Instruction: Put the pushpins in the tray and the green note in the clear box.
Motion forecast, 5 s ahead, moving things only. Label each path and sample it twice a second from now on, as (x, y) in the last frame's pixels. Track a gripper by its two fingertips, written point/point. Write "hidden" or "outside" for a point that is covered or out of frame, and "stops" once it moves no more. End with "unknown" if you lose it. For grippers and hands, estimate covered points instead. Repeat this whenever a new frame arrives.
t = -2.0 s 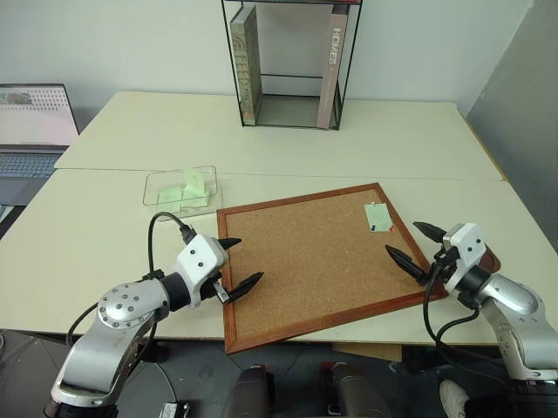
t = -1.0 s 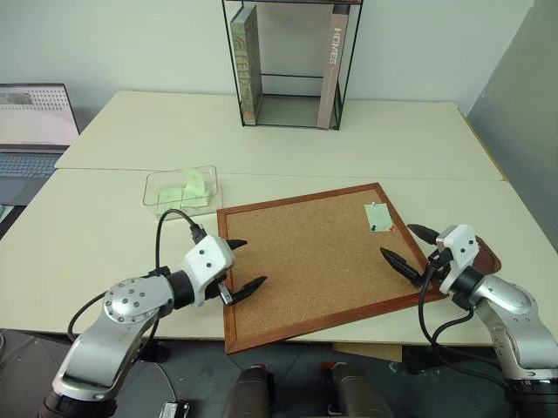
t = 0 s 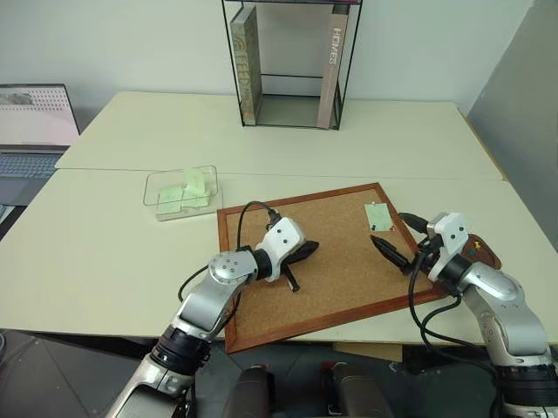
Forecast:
white pushpin: (373, 204) hidden hidden hidden hidden hidden hidden hidden hidden hidden (468, 251)
right gripper: (398, 213)/(370, 235) (389, 205)/(367, 221) (381, 199)/(366, 209) (374, 198)/(370, 200) (373, 193)/(369, 195) (382, 185)/(378, 188) (419, 211)/(414, 213) (457, 236)/(450, 239) (482, 217)/(451, 222) (420, 219)/(395, 228) (405, 220)/(385, 227)

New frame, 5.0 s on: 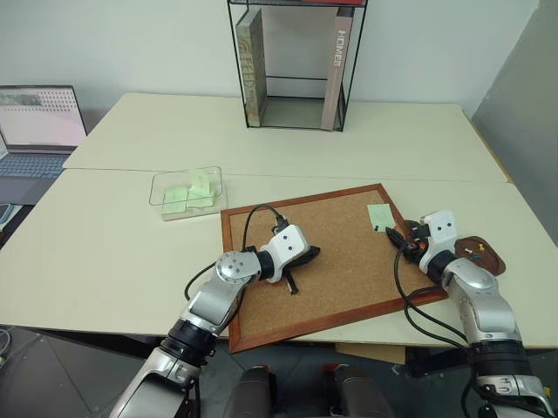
red pushpin: (395, 228) hidden hidden hidden hidden hidden hidden hidden (471, 248) stops
right gripper: (405, 220)/(385, 227) (394, 223)/(390, 226) (396, 218)/(392, 220) (399, 205)/(396, 207) (463, 215)/(459, 218) (473, 248)/(470, 251) (493, 234)/(461, 232) (444, 212)/(413, 220) (397, 222)/(368, 233) (382, 224)/(369, 229) (376, 219)/(372, 222)

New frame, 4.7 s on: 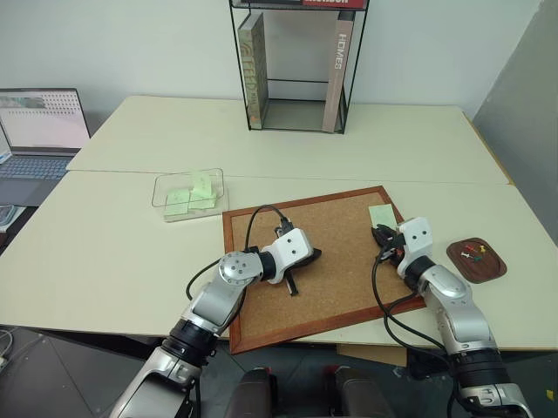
green note: (383, 219) (381, 213) (380, 208) (373, 206) (358, 204) (350, 201) (349, 202) (352, 203) (358, 208) (354, 213) (356, 213)
left gripper: (321, 250)/(322, 253) (321, 250)/(322, 253) (327, 241)/(329, 248) (332, 216)/(339, 234) (331, 187)/(341, 218) (344, 190)/(349, 215) (348, 198)/(349, 208) (347, 205)/(349, 207) (346, 209)/(349, 212) (341, 214)/(345, 219) (342, 214)/(347, 219)
right gripper: (377, 225)/(371, 228) (376, 214)/(372, 217) (376, 207)/(373, 210) (371, 203)/(369, 206) (358, 198)/(356, 202) (352, 195)/(350, 199) (350, 196)/(350, 199) (366, 190)/(365, 194) (413, 194)/(411, 198) (471, 251)/(469, 253) (476, 245)/(464, 248)

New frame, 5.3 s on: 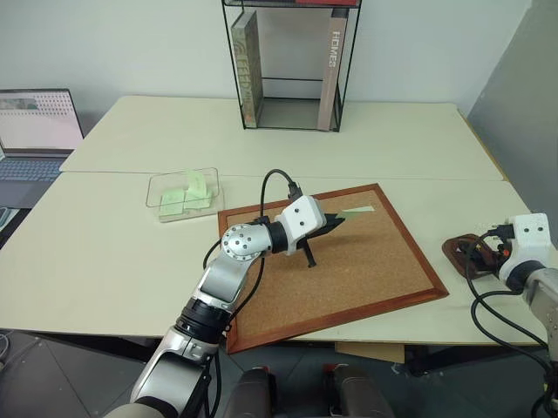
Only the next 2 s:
green note: (355, 212) (286, 182) (200, 170) (180, 169) (190, 177)
left gripper: (341, 213)/(345, 219) (282, 187)/(284, 190) (196, 179)/(199, 182) (165, 174)/(174, 181) (156, 172)/(176, 186)
right gripper: (484, 239)/(459, 241) (398, 179)/(370, 206) (303, 180)/(285, 214) (281, 183)/(262, 217) (277, 185)/(258, 219)

